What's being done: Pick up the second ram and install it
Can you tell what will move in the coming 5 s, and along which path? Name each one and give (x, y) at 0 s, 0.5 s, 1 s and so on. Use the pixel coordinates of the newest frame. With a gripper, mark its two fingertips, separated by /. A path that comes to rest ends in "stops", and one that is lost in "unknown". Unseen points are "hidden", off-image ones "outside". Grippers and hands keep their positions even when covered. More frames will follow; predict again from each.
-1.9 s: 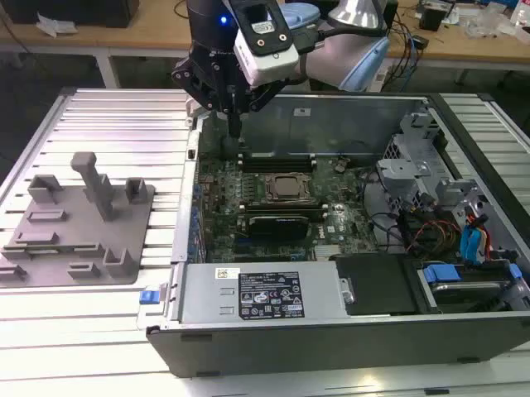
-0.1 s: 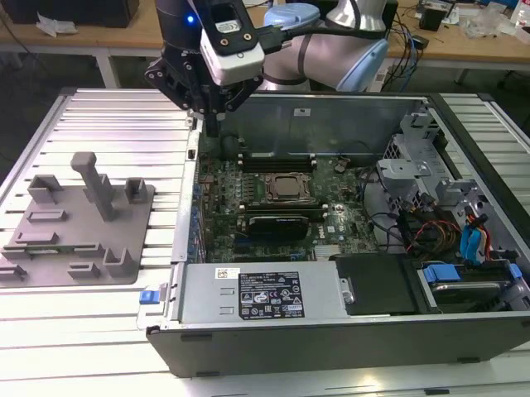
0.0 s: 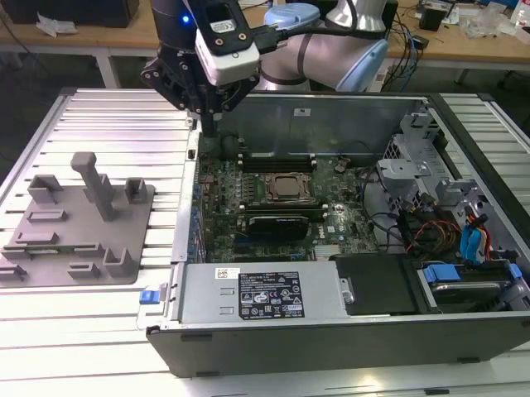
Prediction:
gripper: (208, 147)/(208, 147) (200, 147)/(200, 147) (190, 147)/(190, 147) (174, 148)/(174, 148) (160, 148)/(160, 148) (145, 148)/(145, 148) (128, 148)/(128, 148) (115, 148)/(115, 148) (100, 149)/(100, 149) (84, 149)/(84, 149) (69, 149)/(69, 149)

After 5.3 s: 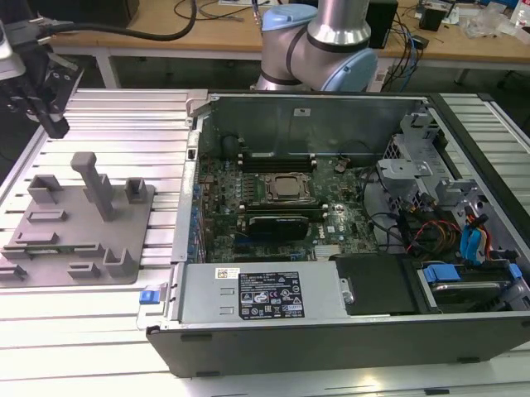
gripper: (56, 149)/(56, 149) (31, 149)/(31, 149) (8, 150)/(8, 150) outside outside outside outside outside outside (0, 196)/(0, 196) (1, 196)/(1, 196)

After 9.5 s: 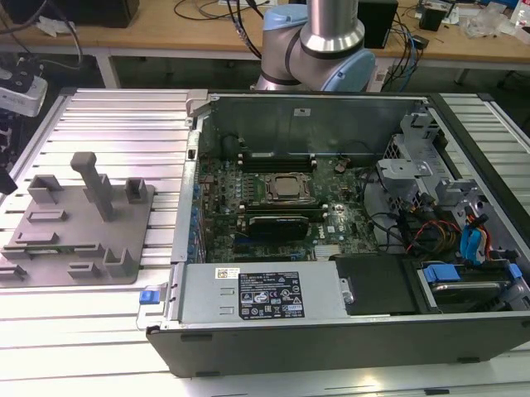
gripper: outside outside (1, 210)/(1, 210) (2, 211)/(2, 211) (3, 213)/(3, 213) (6, 216)/(6, 216) (9, 220)/(9, 220) (11, 223)/(11, 223) (14, 227)/(14, 227) (18, 232)/(18, 232) (21, 237)/(21, 237)

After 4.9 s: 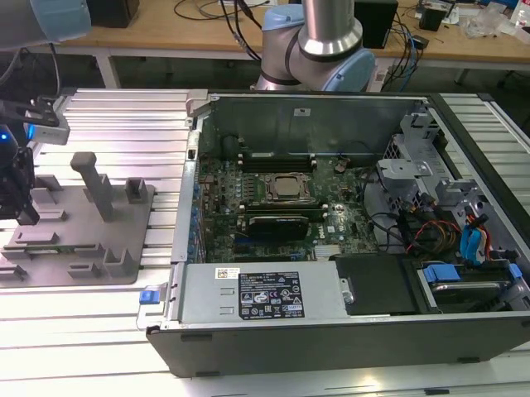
gripper: (21, 236)/(21, 236) (23, 244)/(23, 244) (24, 250)/(24, 250) (27, 254)/(27, 254) (28, 255)/(28, 255) (31, 253)/(28, 260) (33, 257)/(30, 264) (34, 259)/(32, 266) stops

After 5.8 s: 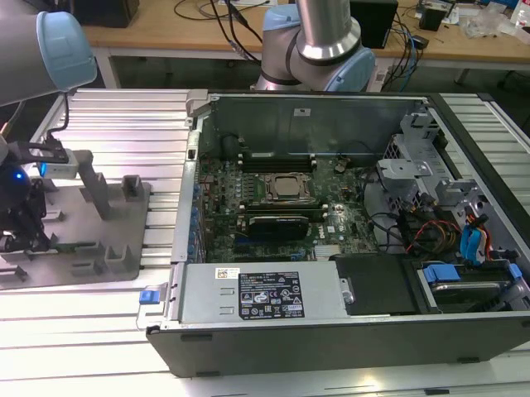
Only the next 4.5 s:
green RAM stick: (50, 248) (49, 248) (48, 247) (48, 247) (47, 246) (41, 239) (35, 231) (29, 222) (25, 216) (22, 213)
gripper: (32, 263)/(32, 263) (32, 263)/(32, 263) (33, 263)/(33, 263) (32, 261)/(32, 261) (31, 261)/(31, 261) (26, 254)/(26, 254) (19, 245)/(19, 245) (12, 236)/(12, 236) (8, 230)/(8, 230) (3, 223)/(3, 223)

